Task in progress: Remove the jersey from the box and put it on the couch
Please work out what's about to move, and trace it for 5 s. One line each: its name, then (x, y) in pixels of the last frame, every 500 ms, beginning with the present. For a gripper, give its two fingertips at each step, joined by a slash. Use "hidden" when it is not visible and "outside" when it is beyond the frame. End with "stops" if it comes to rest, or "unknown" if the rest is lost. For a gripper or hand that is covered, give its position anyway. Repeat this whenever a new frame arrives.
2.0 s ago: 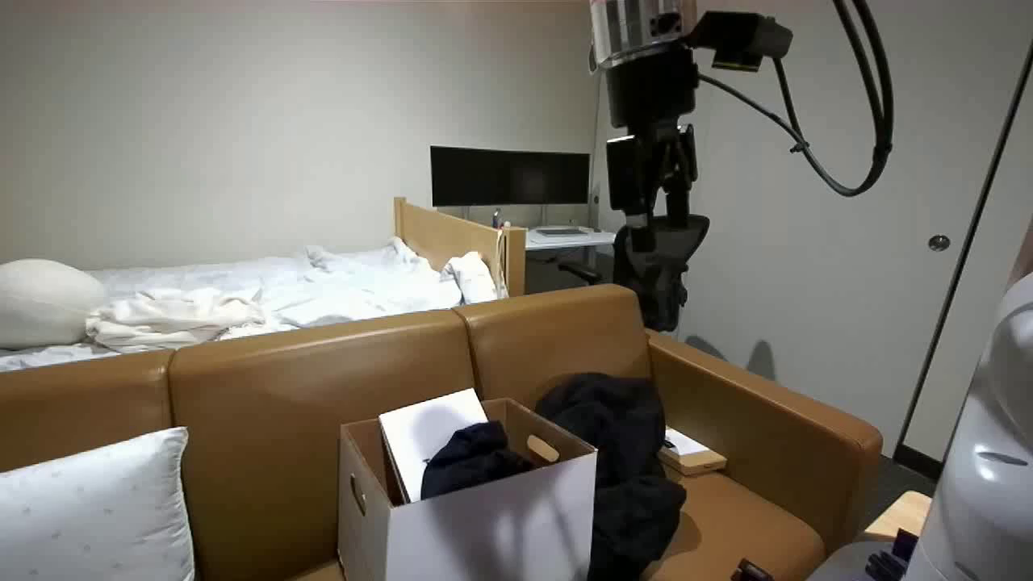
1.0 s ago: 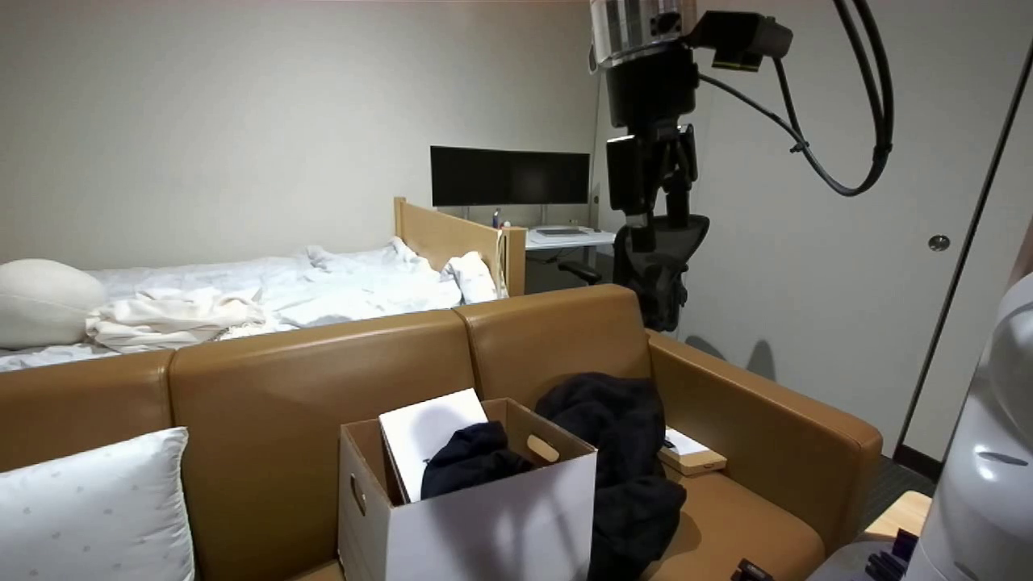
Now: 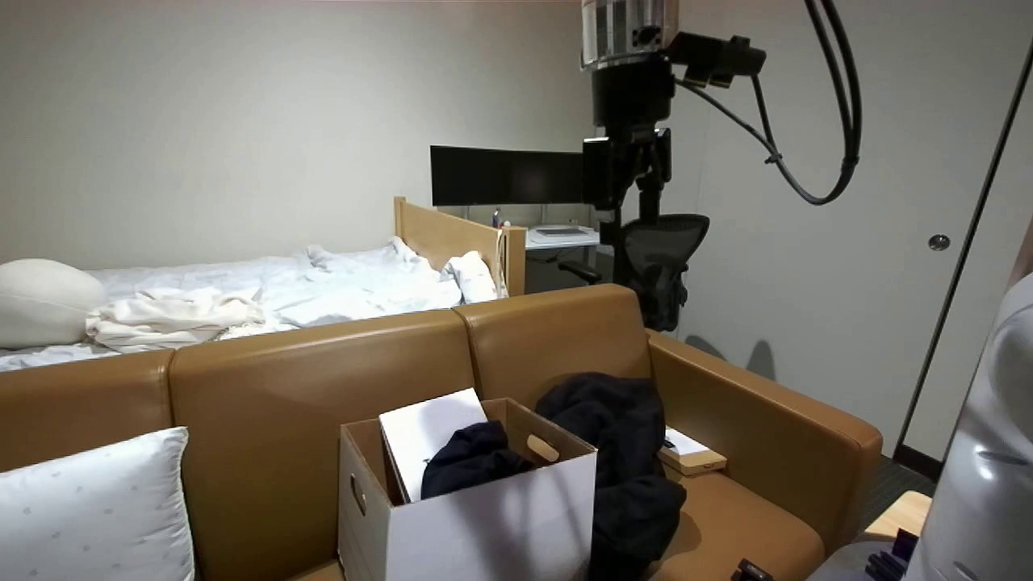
gripper: (650, 225)/(613, 244) (572, 235)/(533, 247) (562, 247)/(523, 259) (539, 264)/(502, 281) (528, 329)/(494, 349) (524, 339)/(491, 360) (506, 417)/(474, 442) (519, 474)/(485, 501) (493, 488)/(472, 500) (465, 495)/(463, 496) (442, 463)/(442, 463)

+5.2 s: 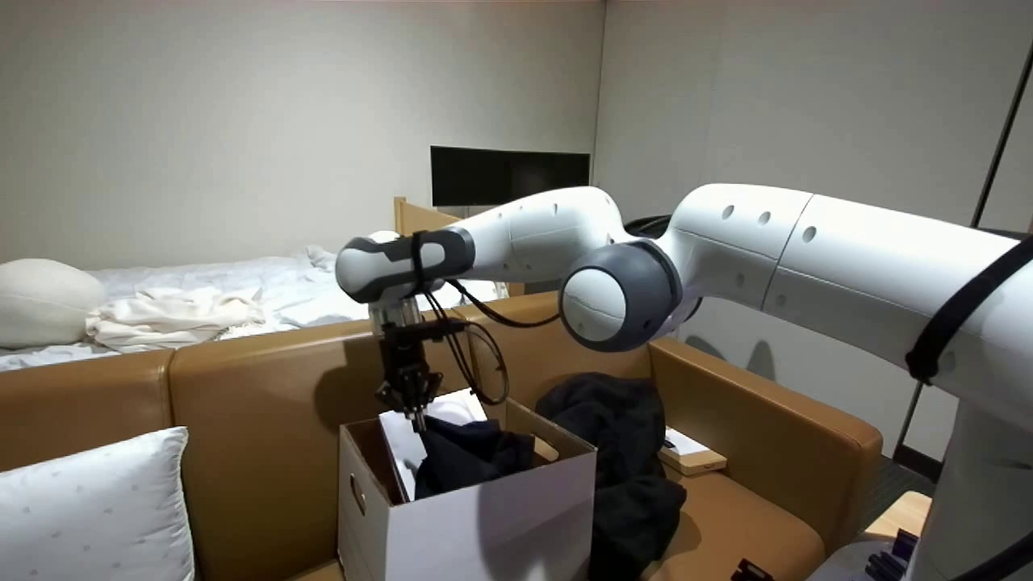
dark navy jersey with white stripes: (473, 473) (454, 444) (452, 416) (473, 388) (493, 360) (523, 332) (586, 303) (649, 275) (683, 269) stops
gripper: (423, 431)/(423, 431) (382, 358)/(382, 358) (416, 279)/(415, 279) (452, 174)/(451, 174) (536, 146)/(535, 146) (552, 112)/(552, 112) (622, 49)/(621, 49) (702, 42)/(701, 42) (745, 55)/(745, 55) (739, 62)/(738, 62) (741, 50)/(740, 50)

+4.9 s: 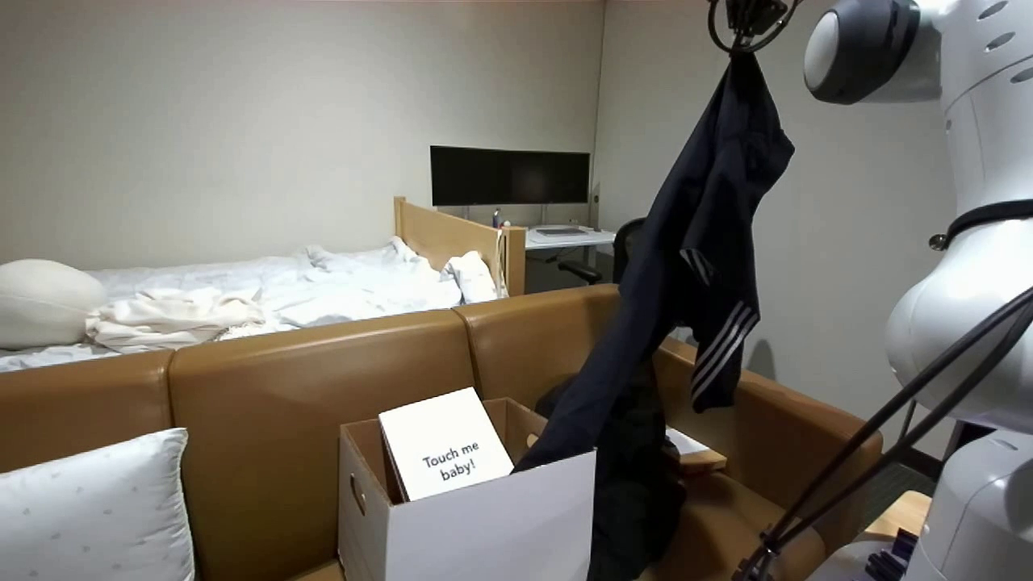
dark navy jersey with white stripes: (684, 270) (710, 259) (759, 263) (745, 262) (713, 270) (680, 342) (652, 391) (643, 435) (644, 447) stops
gripper: (737, 58)/(736, 58) (781, 43)/(781, 43) (835, 54)/(834, 54) (817, 57)/(817, 57) (782, 63)/(782, 62) (712, 151)/(712, 151) (681, 228)/(681, 228) (693, 273)/(687, 277) (689, 269)/(674, 279) (699, 234)/(677, 244) (729, 202)/(708, 205)

